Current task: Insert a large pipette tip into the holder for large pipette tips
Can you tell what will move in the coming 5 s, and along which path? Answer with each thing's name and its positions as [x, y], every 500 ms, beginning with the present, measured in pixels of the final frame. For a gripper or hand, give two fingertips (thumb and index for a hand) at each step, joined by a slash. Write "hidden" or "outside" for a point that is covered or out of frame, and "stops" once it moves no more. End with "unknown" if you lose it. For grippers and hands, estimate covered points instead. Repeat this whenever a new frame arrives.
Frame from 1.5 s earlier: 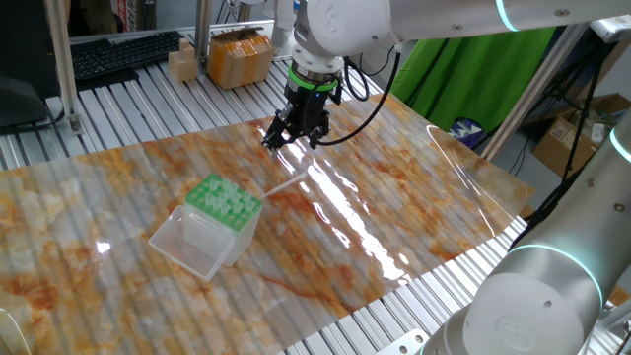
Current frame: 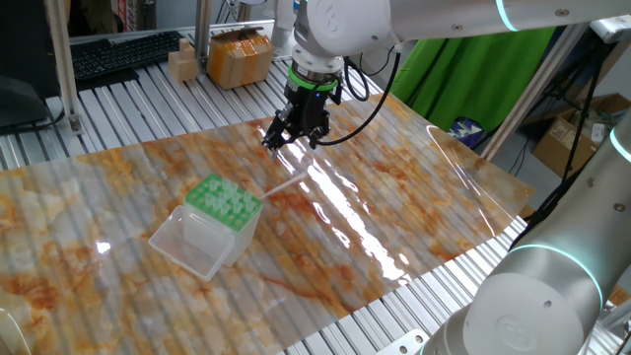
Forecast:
gripper: [273, 158]/[311, 147] [274, 158]/[309, 150] [281, 159]/[300, 157] [289, 159]/[291, 159] [290, 160]/[290, 160] [291, 163]/[291, 163] [295, 164]/[295, 164] [297, 167]/[297, 167] [299, 169]/[299, 169] [298, 173]/[298, 173] [297, 178]/[297, 178]

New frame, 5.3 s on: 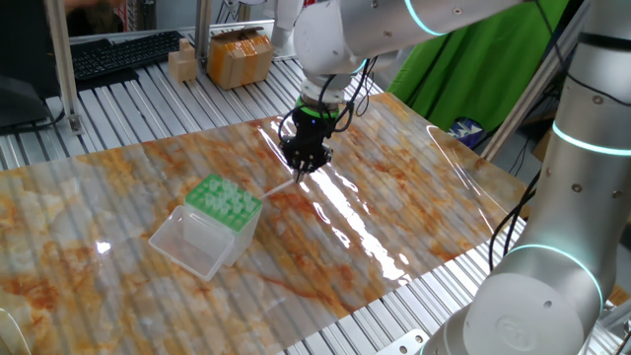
human hand: [110, 9]/[120, 14] [112, 25]/[119, 28] [112, 25]/[117, 30] [111, 28]/[116, 33] [110, 29]/[116, 34] [108, 31]/[113, 36] [110, 30]/[115, 36] stops
gripper: [297, 181]/[297, 181] [296, 186]/[296, 186] [296, 190]/[296, 190] stops

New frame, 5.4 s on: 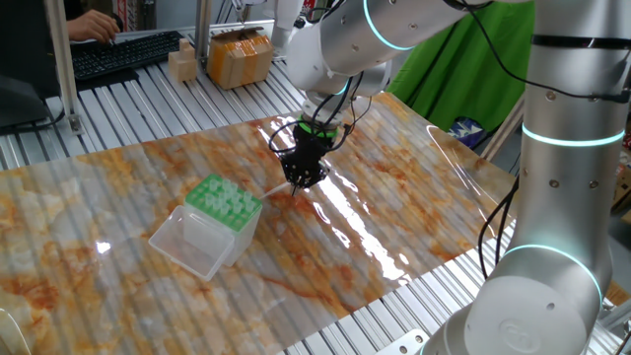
gripper: [294, 194]/[294, 194] [294, 194]/[294, 194] [294, 194]/[294, 194] [294, 194]/[294, 194] [300, 190]/[300, 190] [302, 187]/[302, 187] [303, 182]/[303, 182] [303, 176]/[303, 176] [305, 174]/[305, 174] stops

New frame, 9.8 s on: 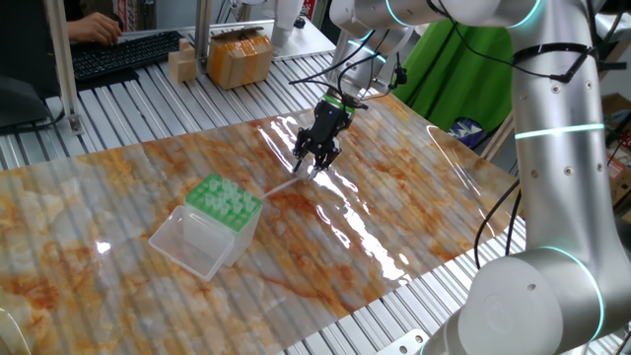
large translucent pipette tip: [285, 185] [285, 185] [288, 188] [290, 188] [290, 186] [288, 181] [286, 175] [282, 164] [276, 158] [274, 155] [272, 152]
gripper: [296, 172]/[308, 179] [296, 173]/[308, 181] [298, 175]/[307, 181] [301, 177]/[304, 180] [303, 174]/[307, 176] [301, 170]/[305, 172] [298, 161]/[301, 163] [295, 151]/[298, 153] [293, 140]/[296, 143] [292, 133]/[295, 136] [292, 129]/[296, 132]

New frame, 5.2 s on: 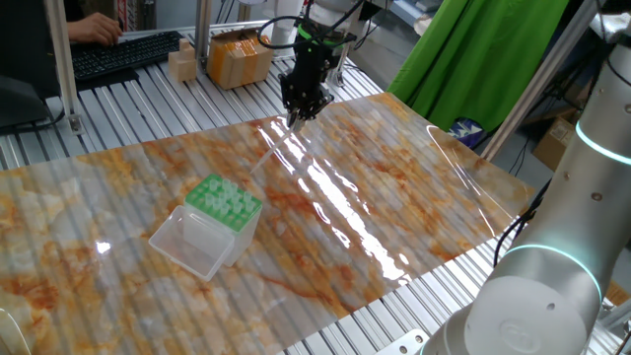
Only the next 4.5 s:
large translucent pipette tip: [272, 151] [272, 153] [273, 152] [273, 149] [274, 150] [273, 150] [270, 148] [266, 147] [260, 143] [256, 144]
gripper: [291, 127]/[295, 129] [292, 128]/[296, 130] [292, 128]/[295, 130] [290, 126]/[294, 128] [292, 128]/[296, 130] [290, 126]/[294, 128] [289, 124]/[292, 126] [287, 123]/[290, 125] [280, 118]/[284, 120] [278, 118]/[281, 120]

